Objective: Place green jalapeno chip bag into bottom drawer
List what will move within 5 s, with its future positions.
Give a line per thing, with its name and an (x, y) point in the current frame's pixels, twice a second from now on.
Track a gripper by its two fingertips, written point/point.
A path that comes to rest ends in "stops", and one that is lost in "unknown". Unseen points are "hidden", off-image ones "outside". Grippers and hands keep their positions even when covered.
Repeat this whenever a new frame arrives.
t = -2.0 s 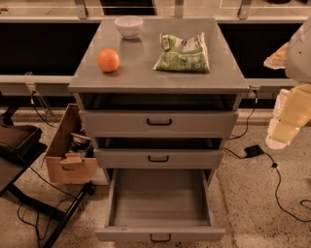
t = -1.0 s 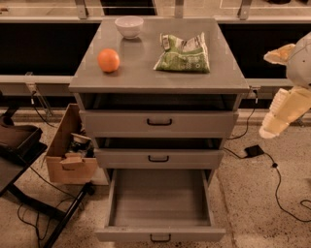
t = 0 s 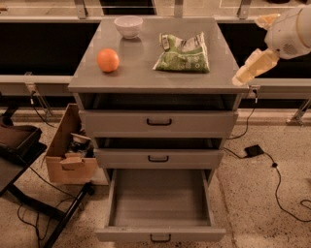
green jalapeno chip bag: (182, 54) (182, 54) (182, 54) (182, 54) (182, 54) (180, 55) (175, 57) (175, 57) (175, 56) (191, 47) (227, 21)
robot gripper: (236, 82)/(257, 21) (234, 80)/(258, 20) (222, 76)/(247, 25) (204, 72)/(229, 31) (187, 67)/(211, 38) (180, 64)/(199, 44) (179, 58)/(189, 48) (180, 57)/(188, 49) (181, 56)/(187, 50) (197, 47)/(204, 40) (234, 22)/(242, 13)

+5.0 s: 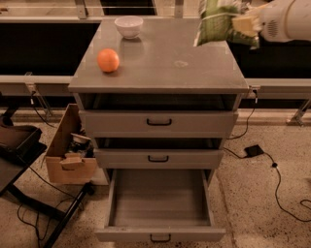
green jalapeno chip bag: (227, 21) (251, 41) (245, 93) (239, 129) (233, 146) (228, 159) (226, 163) (204, 176) (179, 189) (172, 195) (172, 195)
robot gripper: (234, 22)/(242, 13) (258, 39)/(269, 30) (250, 92)/(262, 83) (245, 128)/(254, 120) (238, 147)/(246, 140) (234, 161)/(240, 155) (232, 164)/(239, 159) (209, 177)/(215, 172) (183, 189)/(188, 185) (175, 193)/(180, 189) (175, 193)/(180, 189)

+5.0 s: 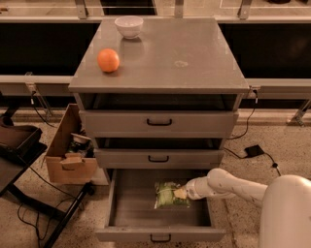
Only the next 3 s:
green jalapeno chip bag: (172, 195) (174, 197) (179, 202) stops
robot gripper: (175, 193)/(180, 189) (172, 196)/(182, 186) (166, 202)/(187, 181) (168, 203)/(190, 181) (174, 206)/(194, 182) (176, 199)/(197, 175) (177, 192)/(199, 167)

